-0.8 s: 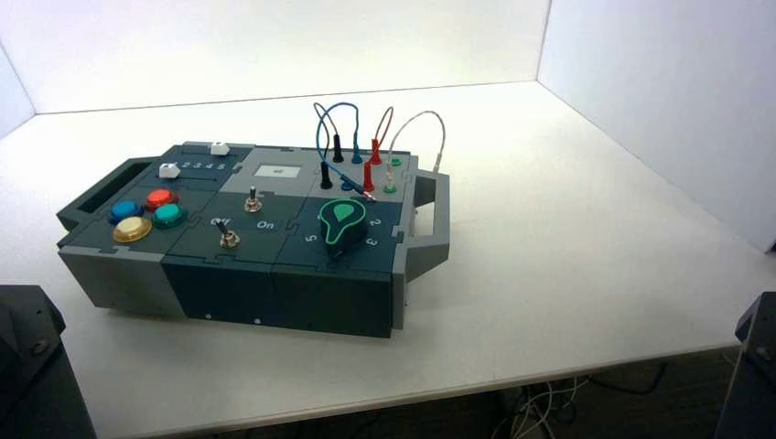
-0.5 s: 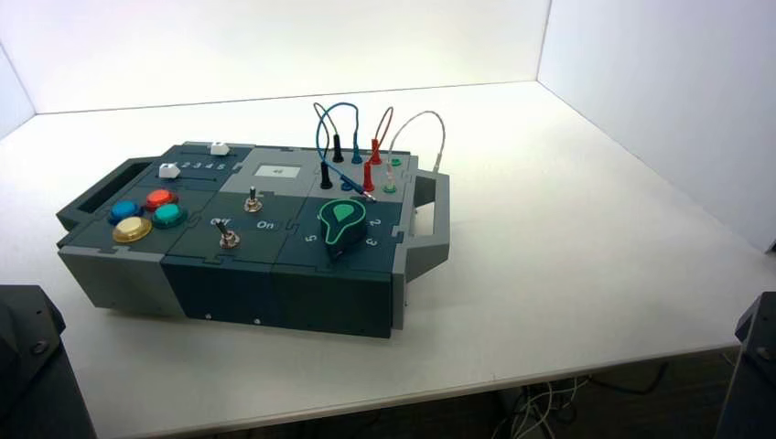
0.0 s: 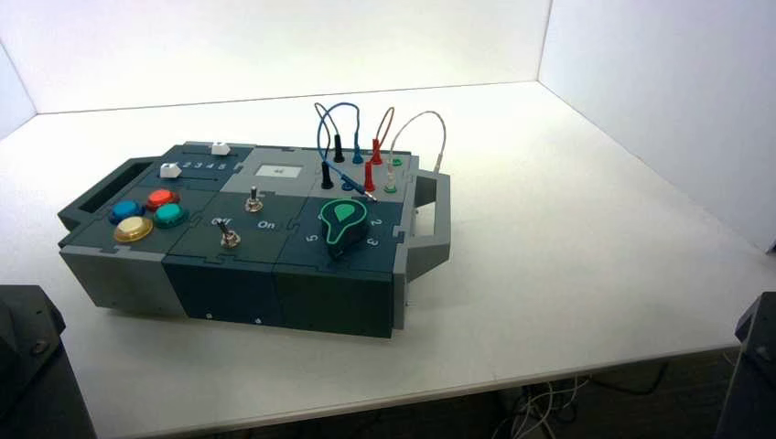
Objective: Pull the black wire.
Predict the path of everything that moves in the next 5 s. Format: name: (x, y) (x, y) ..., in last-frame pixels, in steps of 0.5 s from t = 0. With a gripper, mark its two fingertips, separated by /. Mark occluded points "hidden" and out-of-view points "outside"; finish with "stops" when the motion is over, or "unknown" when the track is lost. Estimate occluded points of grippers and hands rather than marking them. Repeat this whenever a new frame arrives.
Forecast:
blue wire with plugs: (343, 150) (343, 150) (343, 150) (343, 150) (343, 150) (343, 150) (346, 151) (357, 152) stops
robot's left gripper: outside outside (142, 25)/(155, 23) (162, 88)/(182, 93) (195, 122)/(235, 134) (258, 147)/(297, 160) (275, 167)/(313, 181) (299, 162)/(337, 176) (312, 165)/(349, 179) (315, 161)/(353, 175) (328, 165)/(337, 169)

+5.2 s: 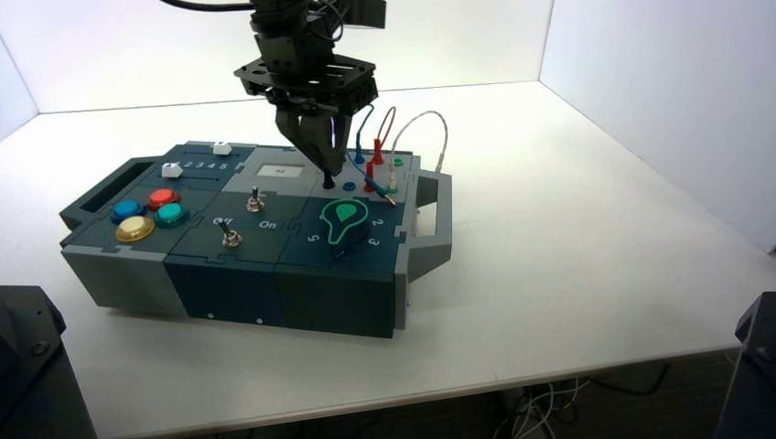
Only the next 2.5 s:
black wire with plugs: (330, 147) (335, 138) (340, 132) (341, 135) stops
robot's left gripper: (328, 165)/(337, 168) (336, 134)/(345, 136) (342, 110)/(351, 112) (327, 93)/(364, 101) (308, 68)/(360, 79) (290, 57)/(346, 67)

